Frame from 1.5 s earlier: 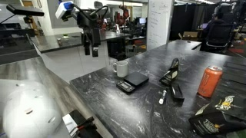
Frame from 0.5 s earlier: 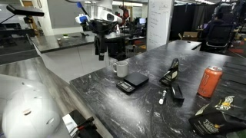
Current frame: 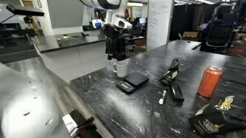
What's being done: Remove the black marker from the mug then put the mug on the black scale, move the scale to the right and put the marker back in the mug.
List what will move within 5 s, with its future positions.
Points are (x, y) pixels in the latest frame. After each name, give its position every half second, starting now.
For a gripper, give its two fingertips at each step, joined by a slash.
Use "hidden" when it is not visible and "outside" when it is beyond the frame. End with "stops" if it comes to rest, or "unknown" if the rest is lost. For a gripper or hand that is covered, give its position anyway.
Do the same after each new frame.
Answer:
black marker: (120, 68) (120, 68) (120, 68) (120, 68) (120, 68) (120, 68) (120, 68) (120, 68) (117, 58) (109, 49) (106, 58)
gripper: (110, 59)/(107, 54) (114, 61)/(110, 56) (112, 64)/(108, 59) (116, 62)/(114, 60) (120, 61)/(115, 57) (120, 63)/(115, 59) (119, 65)/(116, 62) (117, 64)/(117, 63) (114, 57)/(114, 56) (106, 43)/(105, 43) (102, 54)/(101, 54)

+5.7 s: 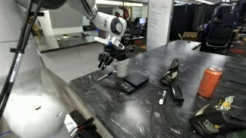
gripper: (103, 69)/(99, 68) (106, 68)/(99, 64) (111, 59)/(104, 56) (117, 56)/(110, 54) (117, 56)/(111, 55) (116, 56)/(111, 54) (115, 57)/(115, 53) (114, 63)/(117, 59) (114, 67)/(117, 64) (115, 67)/(116, 66) (117, 66)/(118, 65)

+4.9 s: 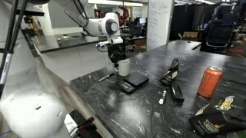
white mug: (123, 68) (125, 63) (131, 63) (138, 69) (138, 70) (137, 71) (137, 70) stops
gripper: (116, 67)/(117, 66) (118, 62)/(119, 61) (124, 60)/(125, 59) (131, 65)/(132, 64) (132, 69)/(133, 68) (130, 68)/(131, 67) (127, 67)/(130, 64) (122, 64)/(129, 60) (116, 58)/(123, 55) (116, 62)/(122, 58) (119, 73)/(126, 69)

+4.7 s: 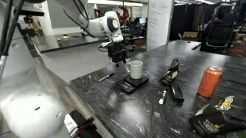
white mug: (135, 69) (135, 69) (136, 70) (137, 70) (139, 72) (144, 75) stops
black digital scale: (133, 82) (133, 82) (133, 82) (134, 83) (136, 86) (140, 90) stops
gripper: (118, 67)/(124, 63) (120, 76)/(127, 72) (121, 78)/(129, 74) (123, 78)/(131, 75) (125, 80)/(133, 76) (126, 84)/(136, 80) (127, 80)/(135, 75) (121, 71)/(126, 65) (110, 70)/(113, 64) (107, 68)/(107, 65) (112, 70)/(107, 68)

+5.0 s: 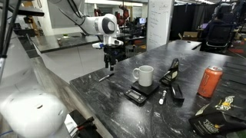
black marker: (106, 77) (106, 77) (106, 77) (106, 77) (106, 76) (107, 71) (116, 61) (127, 52) (138, 52) (146, 56) (149, 66)
gripper: (112, 70)/(107, 68) (115, 71)/(107, 69) (114, 74)/(105, 72) (111, 76)/(106, 73) (111, 76)/(110, 75) (111, 70)/(110, 70) (119, 58)/(119, 58) (132, 49)/(132, 49) (144, 46)/(145, 45) (148, 54)/(149, 53) (153, 63)/(154, 62)

